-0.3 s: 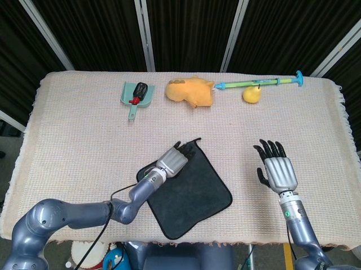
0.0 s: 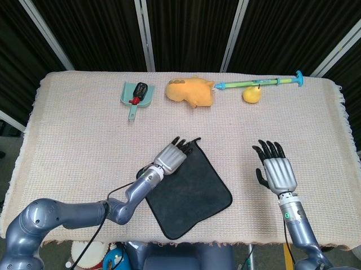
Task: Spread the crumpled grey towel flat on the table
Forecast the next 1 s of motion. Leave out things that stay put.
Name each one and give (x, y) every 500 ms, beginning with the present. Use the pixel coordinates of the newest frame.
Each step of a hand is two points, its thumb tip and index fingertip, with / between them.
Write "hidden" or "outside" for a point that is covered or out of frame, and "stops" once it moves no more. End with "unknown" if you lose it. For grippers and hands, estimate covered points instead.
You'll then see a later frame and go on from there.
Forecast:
left robot hand: (179, 166)/(192, 149) (174, 167)/(187, 145) (150, 179)/(157, 144)
right robot hand: (258, 169)/(252, 147) (258, 169)/(253, 147) (273, 177)/(275, 147)

